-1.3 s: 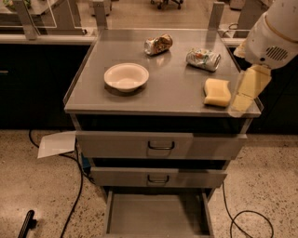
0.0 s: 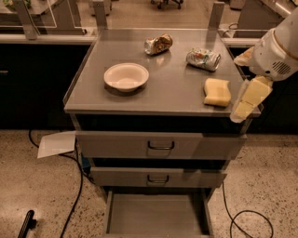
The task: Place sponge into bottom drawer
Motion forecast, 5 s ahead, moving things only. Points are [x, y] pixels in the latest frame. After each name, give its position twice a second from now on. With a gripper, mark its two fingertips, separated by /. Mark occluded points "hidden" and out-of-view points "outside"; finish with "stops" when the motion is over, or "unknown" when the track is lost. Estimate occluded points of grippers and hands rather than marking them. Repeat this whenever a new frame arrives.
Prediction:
robot gripper: [236, 119]/[235, 61] [231, 120]/[231, 64] [226, 121]/[227, 68] [222, 122]/[224, 72] [220, 125]/[223, 77] [219, 130]/[222, 84] [217, 127]/[222, 87] [215, 122]/[222, 89] [215, 116]/[221, 93] [215, 115]/[221, 94] [216, 112]/[220, 94]

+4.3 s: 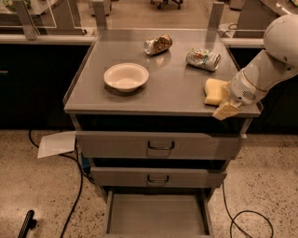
yellow sponge: [218, 92] [217, 94] [212, 98] [217, 108] [225, 123] [232, 135] [234, 138] [229, 152] [224, 168] [218, 185] [215, 195]
robot gripper: [215, 115]/[221, 94] [215, 114]/[220, 94] [216, 110]/[218, 93] [221, 121]/[222, 101] [231, 139]/[230, 117] [239, 153]/[237, 130] [240, 157]/[239, 133] [234, 171]/[235, 149] [228, 186]/[229, 166] [222, 202]/[223, 184] [218, 212]/[220, 195]

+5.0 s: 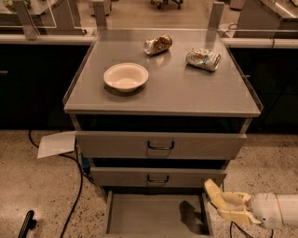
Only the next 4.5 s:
yellow sponge: [215, 195] [213, 208] [210, 213] [206, 214] [202, 216] [191, 213] [184, 212] [182, 213] [182, 213] [180, 217]
robot gripper: [218, 212]/[220, 195] [215, 221]/[217, 209] [211, 225]/[214, 215] [207, 226]/[210, 217] [203, 226]/[206, 218] [191, 222]/[194, 215] [184, 220]/[187, 213] [183, 221]/[186, 214] [183, 221]/[186, 214] [180, 223]/[185, 215]

